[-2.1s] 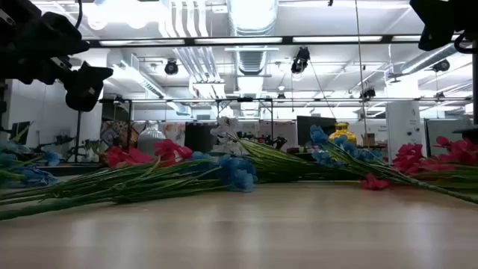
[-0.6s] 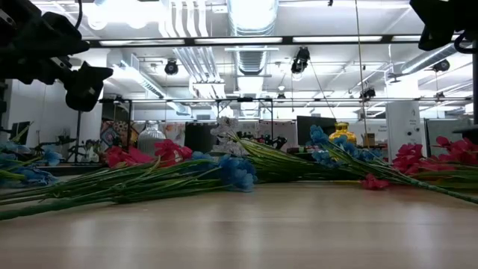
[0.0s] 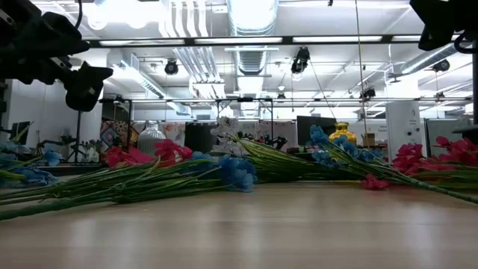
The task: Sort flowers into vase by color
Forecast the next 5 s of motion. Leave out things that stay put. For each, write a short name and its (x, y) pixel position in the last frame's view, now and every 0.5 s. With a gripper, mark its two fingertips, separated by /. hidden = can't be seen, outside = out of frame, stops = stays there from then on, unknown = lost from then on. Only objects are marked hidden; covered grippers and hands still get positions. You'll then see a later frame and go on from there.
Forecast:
robot's left gripper: (109, 74)/(87, 52) (109, 74)/(87, 52) (118, 66)/(99, 44) (123, 30)/(113, 3) (122, 29)/(114, 3) (131, 38)/(125, 15) (146, 50)/(144, 30) (150, 57)/(149, 38) (150, 60)/(149, 41) stops
robot's right gripper: outside/(411, 6) outside/(411, 6) outside/(411, 6) (405, 7)/(392, 28) (390, 26)/(386, 50) (383, 27)/(384, 47) (375, 27)/(378, 52) outside outside outside outside

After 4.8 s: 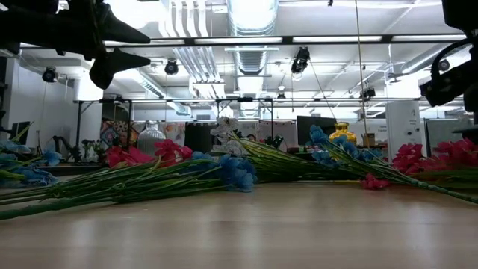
red flower bunch: (459, 164) (457, 162) (435, 131) (360, 30) (394, 9) (395, 34) (446, 49) (404, 35) (362, 21) (276, 10) (278, 6)
blue flower bunch: (366, 161) (366, 161) (356, 155) (316, 132) (267, 150) stops
robot's left gripper: (151, 62)/(150, 43) (151, 62)/(151, 44) (151, 62)/(151, 44) (152, 64)/(152, 46) (153, 64)/(153, 45) (159, 70)/(160, 51) (164, 45)/(161, 20) (165, 47)/(162, 23) (160, 41)/(156, 19) (156, 44)/(152, 23) (156, 48)/(152, 27)
robot's right gripper: outside outside outside (382, 3)/(382, 3) outside outside outside outside outside outside outside

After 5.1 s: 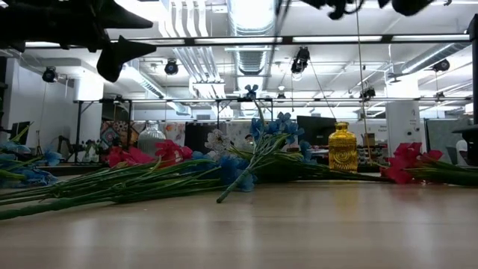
red flower bunch: (284, 6) (322, 20) (338, 26) (340, 36) (340, 45) (336, 66) (335, 77) (338, 76) stops
robot's left gripper: (156, 47)/(152, 26) (156, 48)/(152, 27) (156, 47)/(152, 27) (156, 47)/(152, 28) (156, 47)/(152, 28) (156, 47)/(152, 27) (156, 47)/(152, 28) (160, 59)/(157, 39) (151, 77)/(149, 47) (75, 68)/(77, 39) (15, 97)/(20, 71)
robot's right gripper: outside (329, 20)/(329, 20) (342, 31)/(342, 31) (343, 37)/(344, 37) (345, 49)/(345, 49) (340, 56)/(350, 58) (338, 61)/(357, 63) (349, 82)/(367, 87) (359, 100)/(374, 110) (396, 89)/(405, 108) (457, 103)/(459, 122)

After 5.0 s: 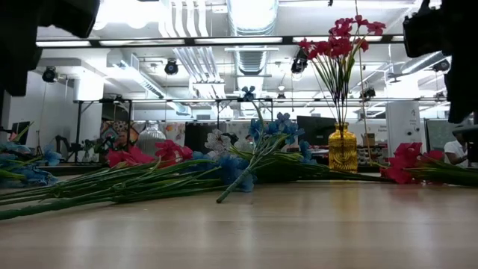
blue flower bunch: (15, 166) (15, 166) (15, 166) (15, 167) (22, 158) (56, 97) hidden (63, 7) (160, 11) (169, 21) (155, 13)
robot's left gripper: (15, 97)/(20, 71) outside outside outside outside outside (89, 9)/(89, 9) outside outside (174, 20)/(174, 20) (157, 6)/(157, 6)
robot's right gripper: (457, 103)/(459, 122) (473, 121)/(470, 136) (466, 123)/(462, 137) (461, 122)/(457, 135) (463, 121)/(458, 135) (457, 121)/(452, 134) (443, 119)/(439, 131) (427, 113)/(423, 125) (402, 103)/(400, 114) (362, 82)/(366, 89) (338, 57)/(347, 64)

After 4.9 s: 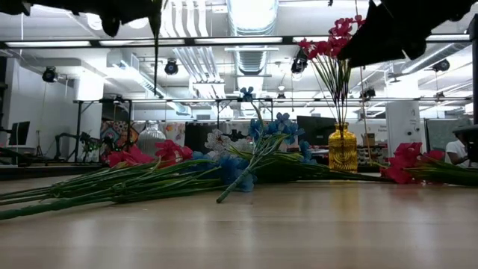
blue flower bunch: (155, 11) (153, 19) (157, 29) (158, 37) (158, 43) (161, 43) (160, 54) (159, 67) (155, 88) (151, 94) (137, 96)
robot's left gripper: (160, 10)/(160, 10) (153, 24)/(153, 24) (163, 38)/(163, 38) (160, 41)/(160, 41) (160, 48)/(160, 48) (163, 47)/(163, 47) (163, 57)/(163, 57) (162, 67)/(163, 67) (154, 86)/(159, 84) (124, 112)/(133, 108) (92, 105)/(106, 98)
robot's right gripper: (339, 60)/(348, 66) (337, 52)/(348, 55) (336, 52)/(347, 51) (331, 53)/(344, 51) (329, 52)/(343, 52) (329, 51)/(343, 52) (329, 51)/(343, 52) (329, 52)/(343, 52) (329, 52)/(343, 52) (329, 53)/(342, 54) (328, 58)/(340, 60)

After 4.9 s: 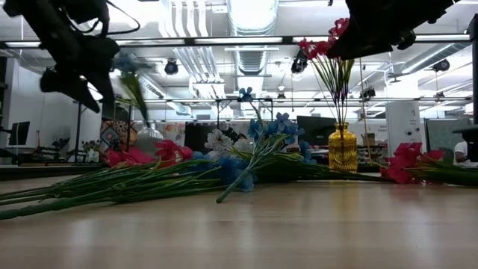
robot's left gripper: (99, 110)/(112, 102) (93, 87)/(105, 78) (41, 65)/(53, 54) (84, 17)/outside (110, 23)/outside (123, 6)/outside outside outside (39, 39)/outside (25, 75)/outside (54, 52)/(20, 19)
robot's right gripper: (328, 58)/(340, 59) (328, 60)/(339, 62) (329, 65)/(338, 69) (348, 77)/(356, 90) (422, 115)/(434, 126) outside outside outside outside outside (477, 178)/outside

